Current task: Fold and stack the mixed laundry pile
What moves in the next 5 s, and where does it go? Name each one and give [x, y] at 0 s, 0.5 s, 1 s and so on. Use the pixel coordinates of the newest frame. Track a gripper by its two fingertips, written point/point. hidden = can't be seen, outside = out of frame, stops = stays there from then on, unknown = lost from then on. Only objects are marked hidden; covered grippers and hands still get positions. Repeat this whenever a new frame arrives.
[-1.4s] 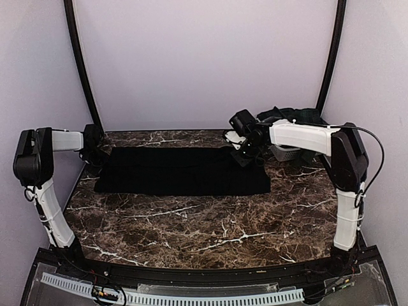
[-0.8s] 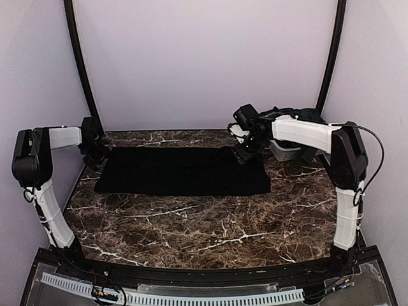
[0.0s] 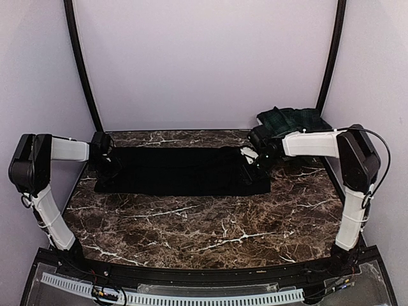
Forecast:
robot's left gripper: [114, 183]/[126, 174] [112, 186]/[123, 177] [154, 157]/[165, 152] [195, 181]/[203, 178] [198, 183]/[206, 180] [200, 186]/[207, 184] [196, 191]/[204, 187] [199, 192]/[205, 189] [204, 187]/[205, 187] [197, 190]/[201, 189] [199, 190]/[203, 188]
robot's right gripper: [240, 183]/[252, 179] [244, 194]/[256, 190] [240, 170]/[249, 169] [238, 187]/[246, 187] [240, 191]/[247, 191] [240, 191]/[245, 191] [240, 189]/[246, 189] [242, 190]/[243, 190] [242, 185]/[242, 185] stops

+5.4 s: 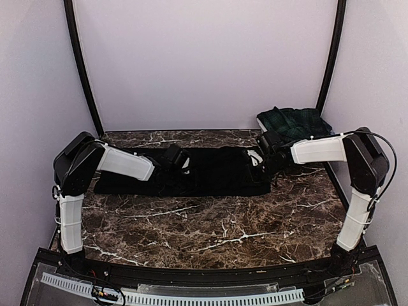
black garment: [183, 171] [183, 171] [183, 171] [183, 171] [183, 171] [183, 171] [182, 172] [178, 174] [173, 177] [173, 177] [171, 179]
robot's left gripper: [202, 189]/[203, 189] [203, 178]/[203, 177] [199, 149]/[199, 149] [196, 158]/[199, 156] [176, 152]/[187, 146] [160, 158]/[175, 152] [142, 171]/[155, 165] [133, 184]/[146, 177] [129, 163]/[143, 157] [131, 171]/[144, 167] [135, 183]/[146, 181]
robot's right gripper: [243, 184]/[243, 184] [244, 171]/[245, 171] [241, 147]/[242, 147] [237, 147]/[238, 147] [233, 144]/[247, 145] [236, 154]/[249, 155] [237, 181]/[250, 181] [234, 169]/[246, 170] [228, 150]/[242, 150] [221, 175]/[233, 175] [222, 158]/[234, 158]

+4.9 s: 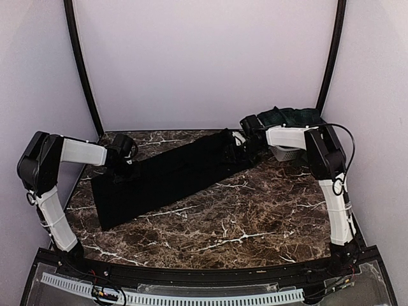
black garment: [170, 178] [177, 183] [178, 184] [179, 187] [189, 198] [202, 200] stops
robot's left gripper: [132, 181]/[143, 178] [145, 191]/[158, 190] [145, 191]/[156, 194] [145, 224]/[147, 226] [196, 239]/[198, 240] [208, 206]/[212, 208] [175, 190]/[181, 192] [166, 202]/[175, 203] [150, 219]/[160, 219] [145, 234]/[156, 234] [144, 245]/[155, 245]
robot's right gripper: [223, 161]/[234, 162] [224, 149]/[236, 149] [227, 143]/[239, 144] [228, 154]/[241, 155] [235, 154]/[248, 154] [229, 157]/[241, 157] [223, 165]/[234, 164] [233, 151]/[245, 150] [217, 173]/[229, 168] [217, 257]/[224, 243] [217, 279]/[223, 265]

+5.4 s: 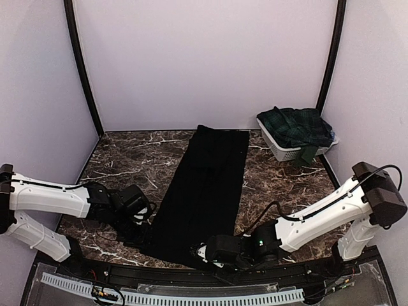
black garment: [202, 200] [202, 200] [202, 200] [203, 194] [205, 188] [208, 178] [208, 173] [209, 170] [210, 169] [210, 167] [210, 166]
robot's left gripper: [145, 248]/[155, 248] [139, 247]/[150, 248] [139, 251]/[150, 252] [147, 249]/[148, 249] [155, 220]/[155, 220] [176, 185]/[177, 185] [181, 167]/[182, 167] [182, 165]/[183, 165] [184, 161]/[184, 161] [185, 157]/[186, 157] [188, 154]/[189, 153]
robot's right gripper: [214, 277]/[219, 265] [219, 271]/[222, 267] [223, 267]/[223, 267] [223, 263]/[224, 262] [226, 233]/[227, 232] [234, 191]/[234, 191] [234, 174]/[234, 173] [238, 173]/[238, 173] [241, 170]/[241, 170] [240, 164]/[240, 164] [243, 164]/[243, 164]

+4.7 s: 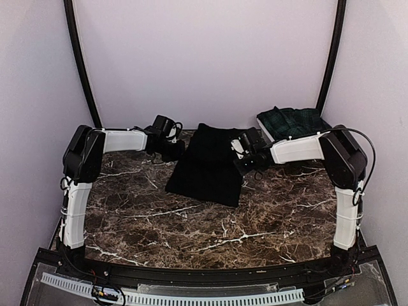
black garment: [210, 166] [210, 165] [210, 165] [210, 165] [210, 166] [210, 166] [210, 168] [208, 172] [201, 187] [200, 191] [200, 192]
robot's left gripper: [186, 157]/[186, 157] [186, 156]/[191, 154] [164, 145]/[181, 140] [184, 153]/[196, 146] [179, 175]/[191, 168] [164, 178]/[177, 172] [165, 186]/[172, 184] [171, 197]/[172, 197] [162, 224]/[162, 224] [147, 197]/[161, 193] [164, 179]/[173, 176]
robot's right gripper: [241, 164]/[241, 164] [241, 164]/[246, 161] [245, 147]/[260, 142] [218, 158]/[231, 158] [216, 179]/[228, 180] [230, 173]/[241, 174] [232, 198]/[243, 199] [236, 204]/[240, 204] [240, 222]/[241, 222] [241, 204]/[252, 204] [231, 180]/[239, 180]

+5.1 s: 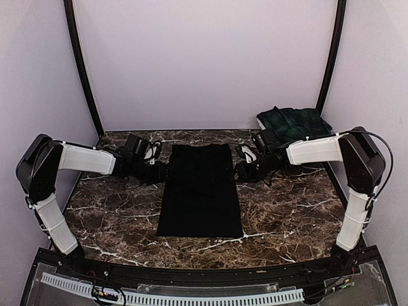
robot's left gripper: [165, 180]/[174, 177] [169, 181]/[177, 179] [173, 181]/[175, 181] [169, 177]/[170, 177] [167, 182]/[167, 182] [155, 169]/[173, 164] [184, 180]/[194, 172] [179, 185]/[189, 175] [155, 170]/[168, 163] [148, 224]/[158, 222] [148, 237]/[154, 235]
robot's right gripper: [230, 180]/[238, 180] [230, 185]/[236, 185] [231, 185]/[232, 185] [233, 183]/[233, 183] [233, 182]/[233, 182] [228, 165]/[243, 164] [206, 177]/[216, 181] [216, 179]/[225, 186] [227, 172]/[236, 174] [240, 225]/[250, 224] [238, 234]/[246, 234]

